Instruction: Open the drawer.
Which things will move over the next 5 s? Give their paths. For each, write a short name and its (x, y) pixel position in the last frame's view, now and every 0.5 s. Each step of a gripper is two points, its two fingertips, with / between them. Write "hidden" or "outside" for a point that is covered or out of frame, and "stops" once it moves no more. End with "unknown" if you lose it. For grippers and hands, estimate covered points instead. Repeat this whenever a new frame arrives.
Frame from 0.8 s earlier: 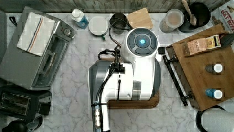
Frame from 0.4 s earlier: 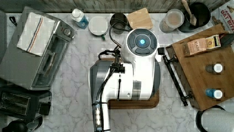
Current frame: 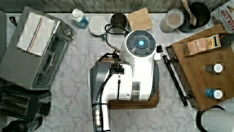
gripper: (137, 70)/(121, 60) (141, 75)/(122, 75) (149, 79)/(132, 86) (168, 75)/(152, 84) (183, 85)/(166, 91) (180, 80)/(164, 87) (182, 81)/(167, 88) (184, 86)/(169, 91) (181, 85)/(167, 90) (180, 84)/(167, 90) (177, 84)/(164, 90)

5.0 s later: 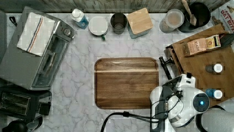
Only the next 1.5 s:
wooden drawer with black handle: (197, 70) (189, 74) (175, 80) (169, 82)
gripper: (177, 84)/(164, 90) (166, 88)/(153, 93) (153, 92)/(139, 99) (147, 94)/(133, 99)

